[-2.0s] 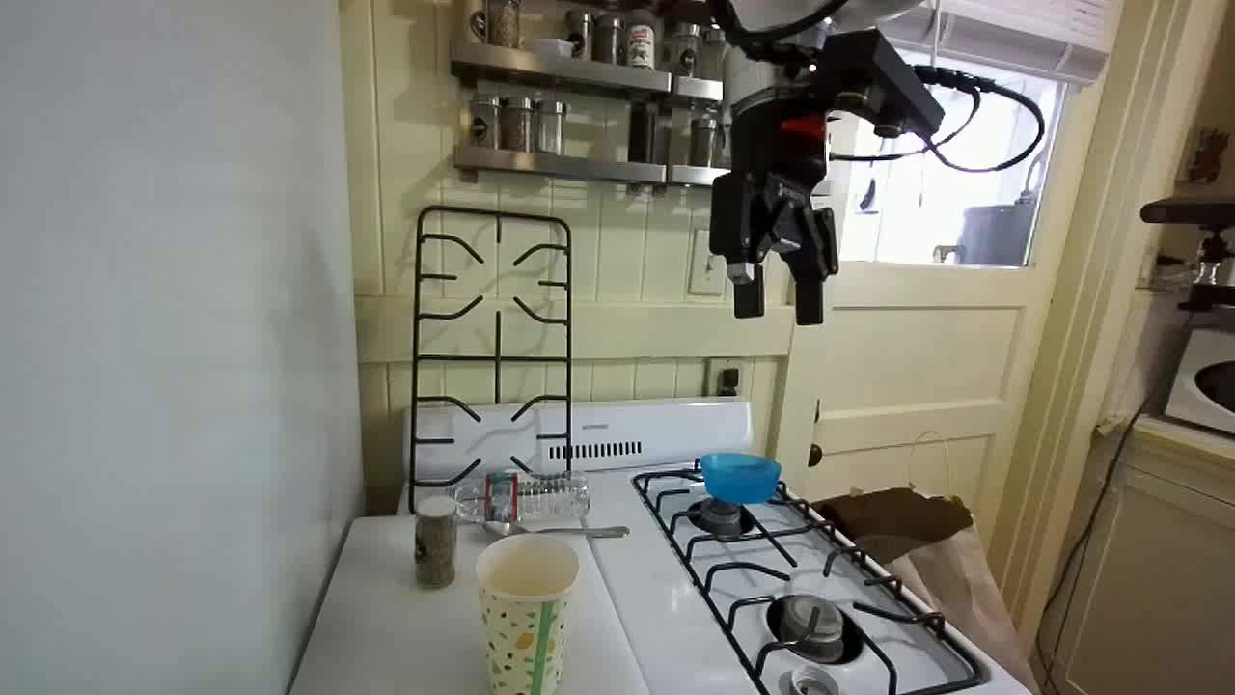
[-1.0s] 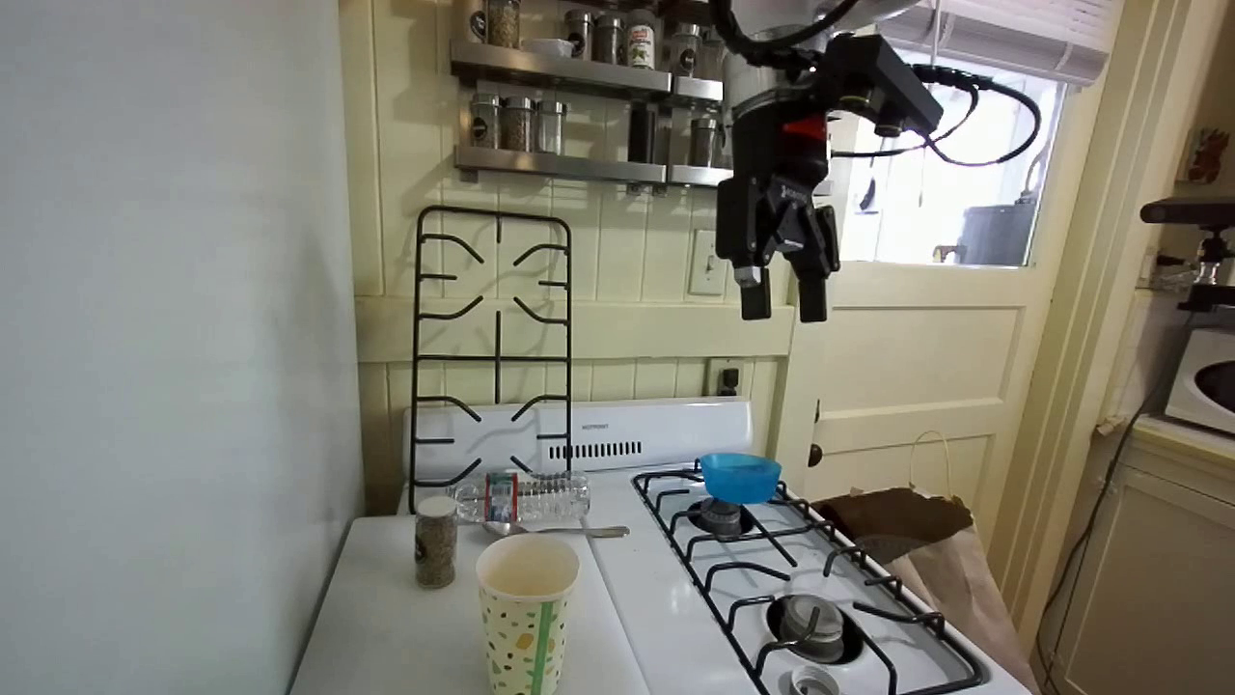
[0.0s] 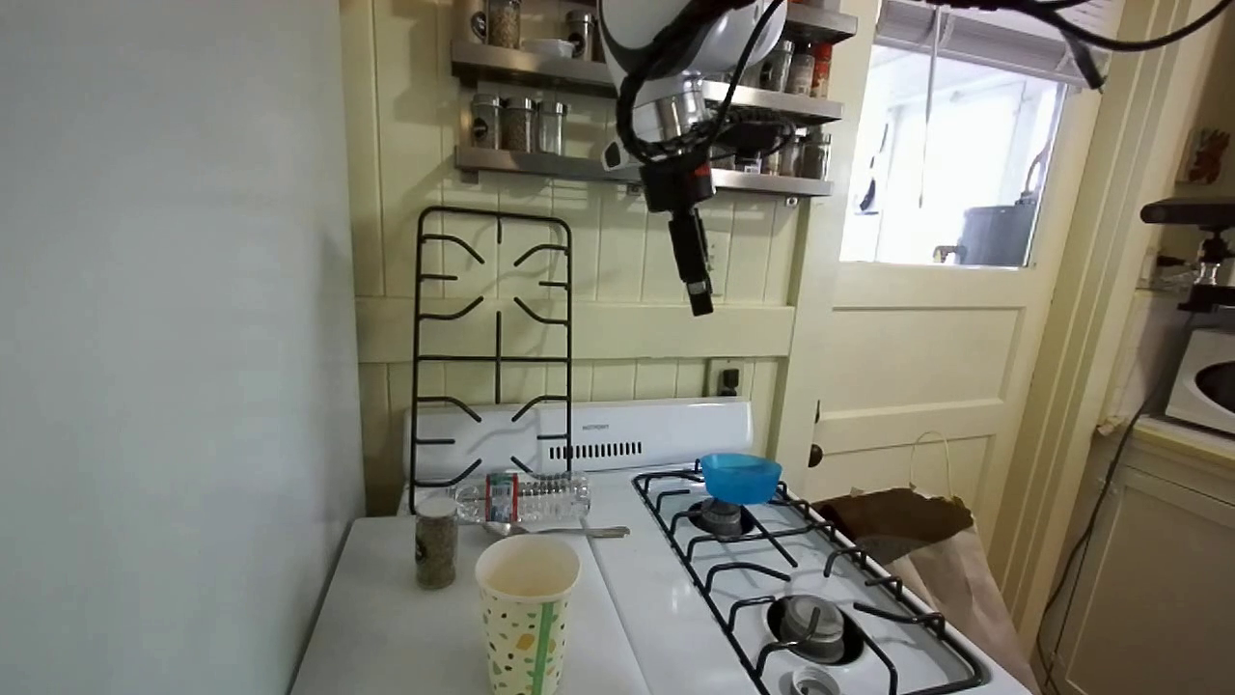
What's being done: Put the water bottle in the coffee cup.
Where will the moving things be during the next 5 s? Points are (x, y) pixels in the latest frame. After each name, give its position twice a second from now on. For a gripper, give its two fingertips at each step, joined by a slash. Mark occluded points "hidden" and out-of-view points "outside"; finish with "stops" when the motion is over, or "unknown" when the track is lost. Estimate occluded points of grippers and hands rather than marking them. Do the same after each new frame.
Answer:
gripper: (706, 294)/(707, 312) (672, 286)/(678, 306) (590, 296)/(602, 333) (512, 316)/(524, 359) (511, 314)/(523, 358) (518, 337)/(528, 381) (517, 423)/(528, 471) (514, 463)/(527, 514) (491, 464)/(502, 517) (482, 466)/(481, 520) (475, 443)/(462, 496)

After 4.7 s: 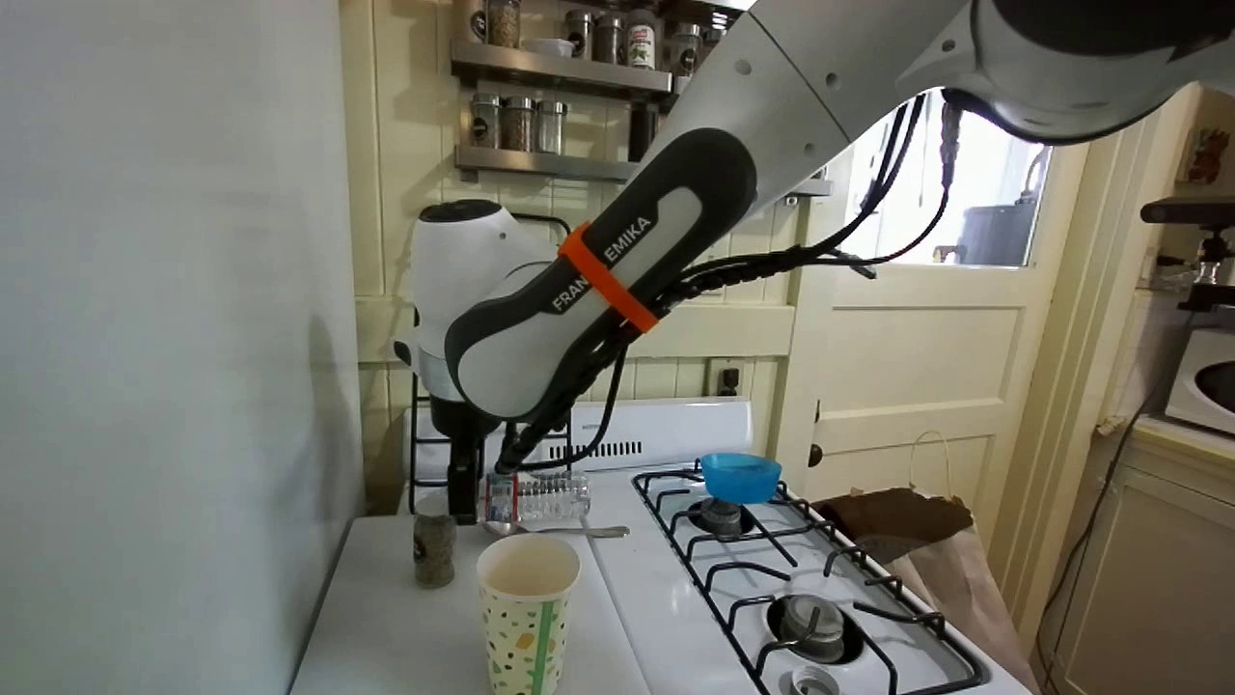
gripper: (475, 463)/(469, 517) (476, 440)/(463, 493) (475, 441)/(462, 493) (461, 436)/(444, 487) (452, 446)/(436, 493) (439, 447)/(422, 491) (457, 449)/(439, 491) (454, 446)/(434, 493) (443, 469)/(426, 512) (446, 473)/(430, 511) (447, 477)/(438, 501)

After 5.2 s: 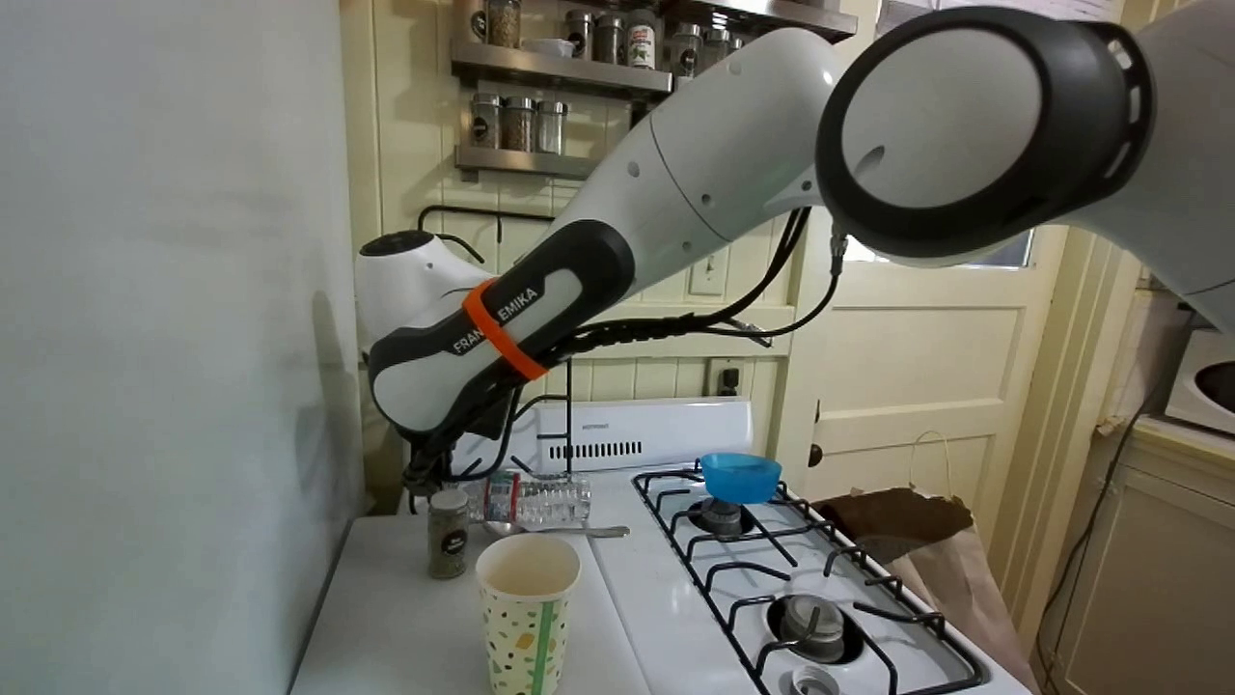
clear plastic water bottle: (517, 500) (510, 481) (506, 463) (512, 456) (536, 450) stops
gripper: (446, 481)/(440, 498) (443, 470)/(437, 487) (440, 403)/(431, 418) (474, 377)/(465, 391) (517, 363)/(508, 377) (544, 360)/(527, 385) (574, 354)/(534, 383) (569, 361)/(527, 388) (583, 375)/(537, 396) (575, 378)/(535, 394) (562, 383)/(537, 393)

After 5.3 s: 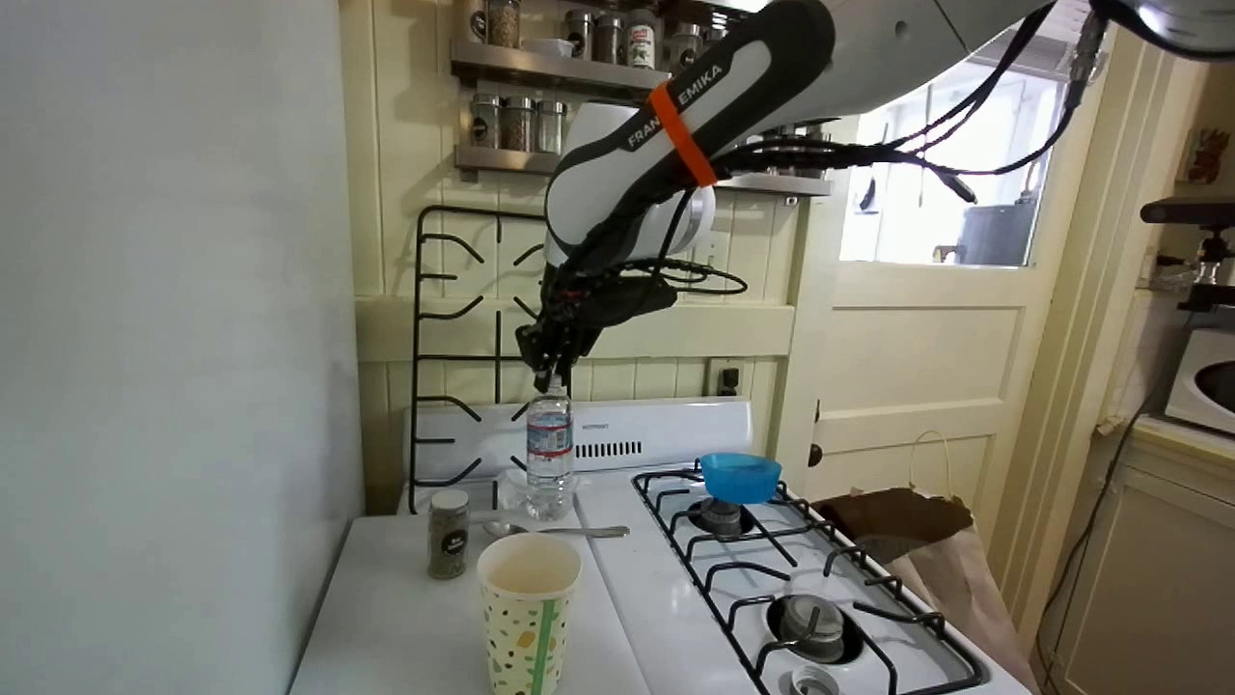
clear plastic water bottle: (550, 448) (560, 438) (573, 411) (581, 411) (589, 411) (589, 420) (588, 413) (596, 400) (596, 414) (566, 439) (538, 431)
gripper: (560, 382)/(543, 389) (569, 371)/(553, 377) (577, 340)/(566, 348) (596, 324)/(589, 334) (592, 331)/(589, 343) (590, 340)/(587, 352) (586, 339)/(582, 350) (611, 281)/(608, 290) (620, 290)/(627, 298) (585, 307)/(592, 320) (558, 299)/(559, 314)

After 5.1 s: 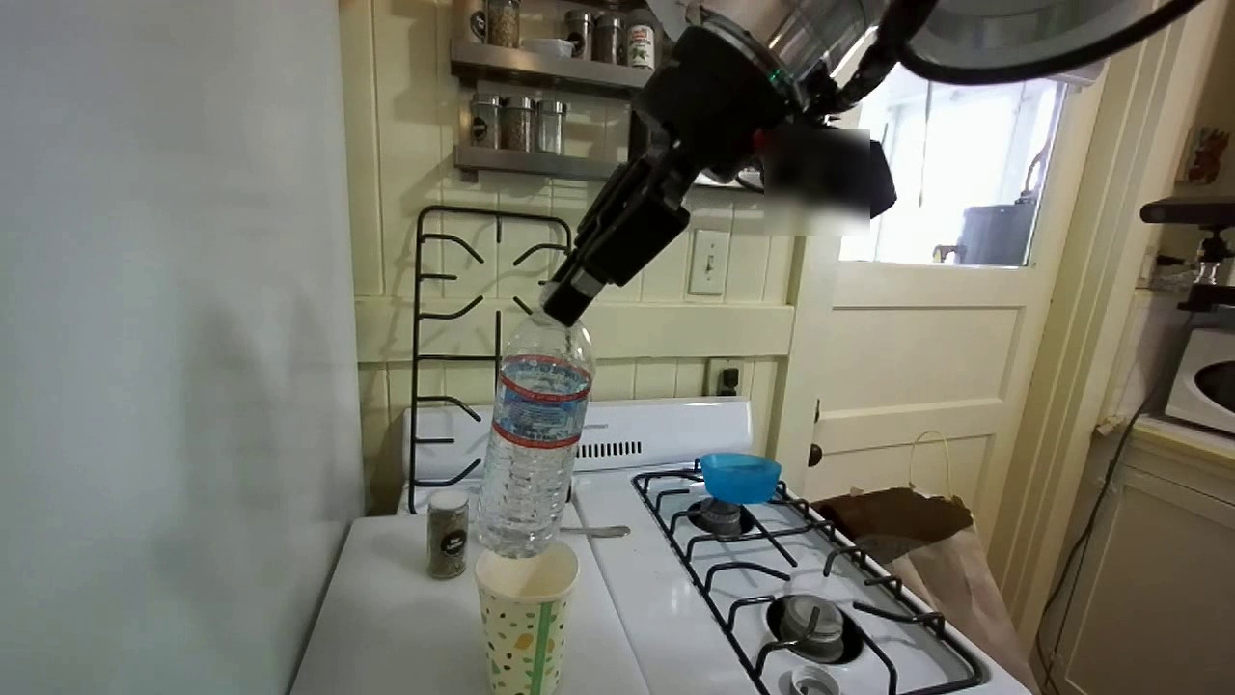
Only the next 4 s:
clear plastic water bottle: (535, 429) (539, 445) (545, 461) (545, 472) (544, 484) (549, 518) (540, 523) (528, 521) (530, 532)
gripper: (556, 302)/(557, 317) (545, 326)/(542, 342) (555, 344)/(551, 361) (556, 355)/(553, 373) (549, 365)/(546, 383) (551, 403)/(548, 423) (546, 417)/(542, 435) (535, 400)/(530, 418) (536, 412)/(532, 431)

